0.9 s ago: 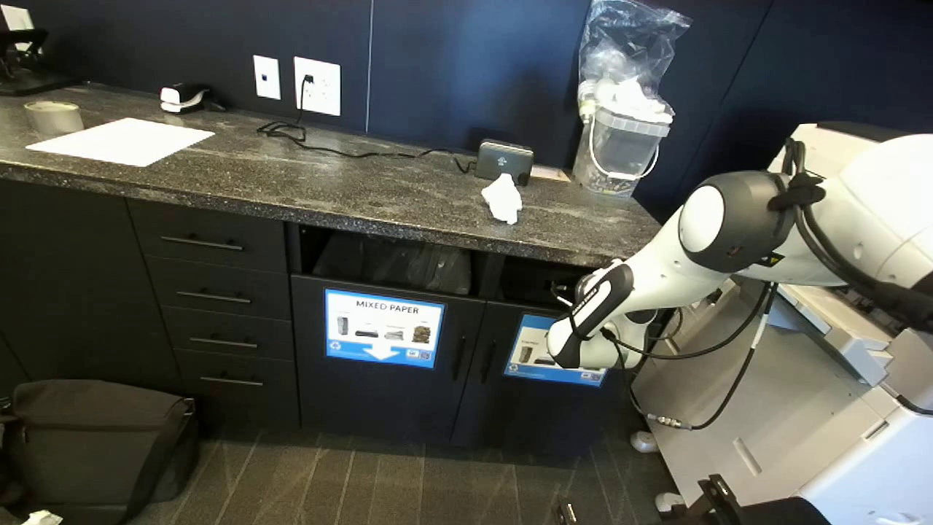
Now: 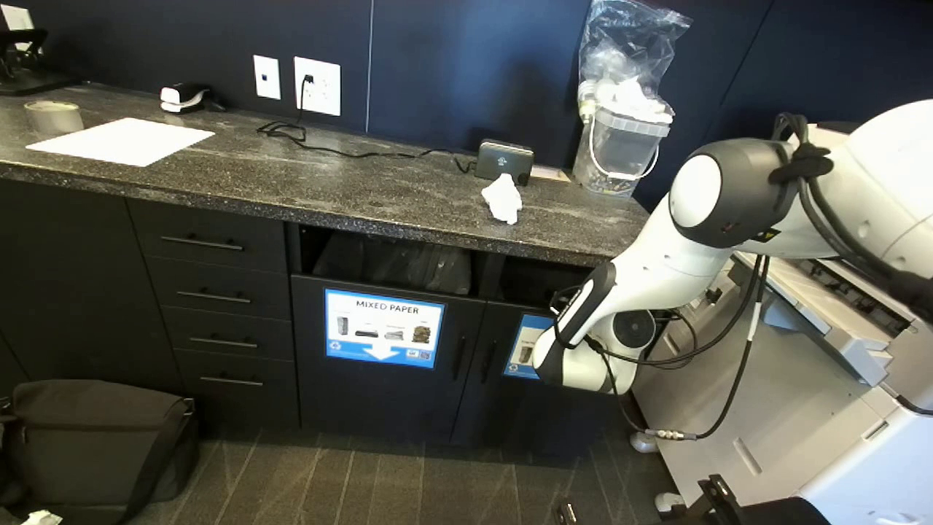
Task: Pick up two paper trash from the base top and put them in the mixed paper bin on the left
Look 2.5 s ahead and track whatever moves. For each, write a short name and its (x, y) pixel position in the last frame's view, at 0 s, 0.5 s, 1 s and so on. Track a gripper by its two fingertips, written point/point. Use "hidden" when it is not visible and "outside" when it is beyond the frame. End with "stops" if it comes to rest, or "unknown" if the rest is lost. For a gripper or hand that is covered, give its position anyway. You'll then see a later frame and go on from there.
gripper: (584, 300)/(551, 293) (590, 307)/(554, 300) (611, 318)/(570, 311) (637, 348)/(590, 344) (643, 363)/(595, 360) (643, 354)/(593, 355)

